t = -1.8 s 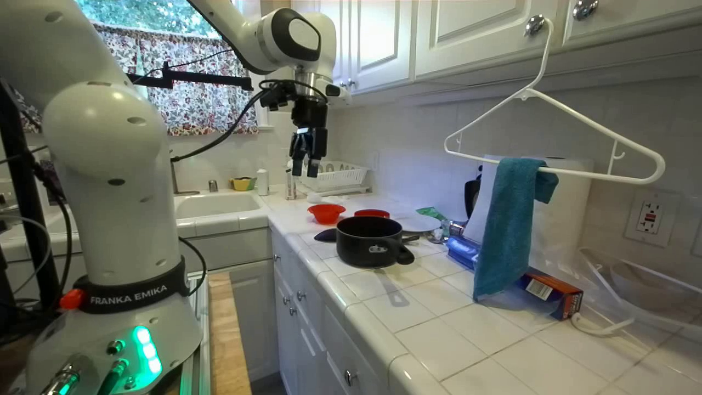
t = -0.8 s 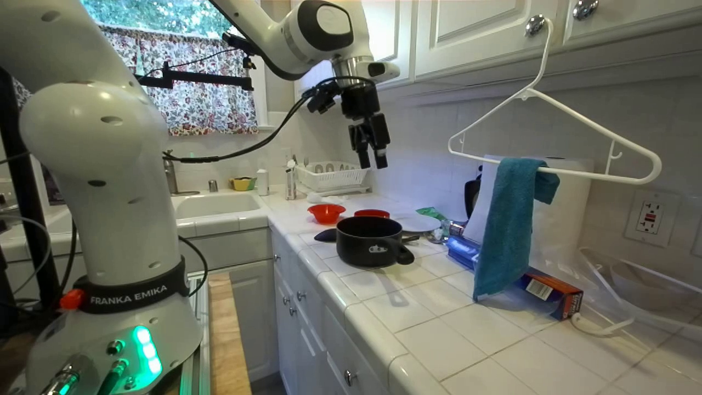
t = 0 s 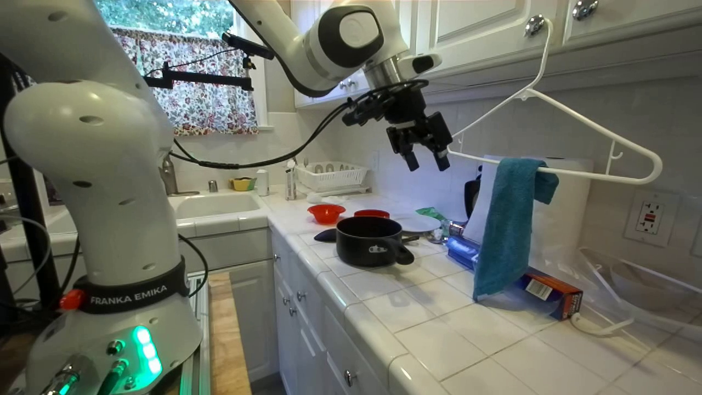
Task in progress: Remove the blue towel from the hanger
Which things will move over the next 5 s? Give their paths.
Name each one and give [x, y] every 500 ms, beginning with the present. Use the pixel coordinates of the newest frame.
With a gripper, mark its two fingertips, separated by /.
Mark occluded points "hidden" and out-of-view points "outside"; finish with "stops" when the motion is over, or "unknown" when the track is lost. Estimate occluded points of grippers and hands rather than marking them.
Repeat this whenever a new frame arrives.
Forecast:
blue towel: [511, 223] [511, 223] [511, 223] [511, 223] [511, 223] [511, 223] [516, 224] [522, 225] [528, 225] [531, 219] [529, 200]
white plastic hanger: [550, 124] [550, 124] [550, 124] [550, 124] [550, 124] [550, 124] [553, 124] [557, 123] [560, 123] [560, 120] [553, 98]
gripper: [445, 168]/[417, 169] [448, 171]/[420, 171] [483, 153]/[452, 166] [494, 154]/[465, 162] [507, 148]/[475, 156] [506, 168]/[473, 173] [510, 179]/[475, 179] [525, 193]/[490, 192] [534, 198]/[516, 198] [530, 185]/[526, 185] [526, 159]/[523, 160]

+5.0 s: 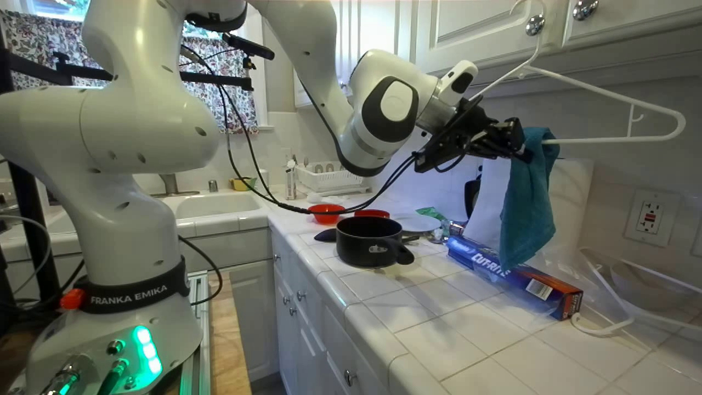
blue towel: [529, 200] [516, 208] [503, 217] [505, 201] [510, 182] [508, 164] [501, 149] [504, 138] [488, 169] [472, 200] [464, 244]
white plastic hanger: [553, 98] [549, 109] [546, 120] stops
gripper: [526, 159]/[523, 160] [512, 184]/[509, 184] [504, 183]/[501, 184] [505, 153]/[503, 155] [511, 137]/[508, 139] [505, 119]/[503, 122] [500, 101]/[497, 103] [501, 86]/[499, 88] [486, 111]/[483, 113] [475, 143]/[472, 145] [480, 182]/[476, 183]

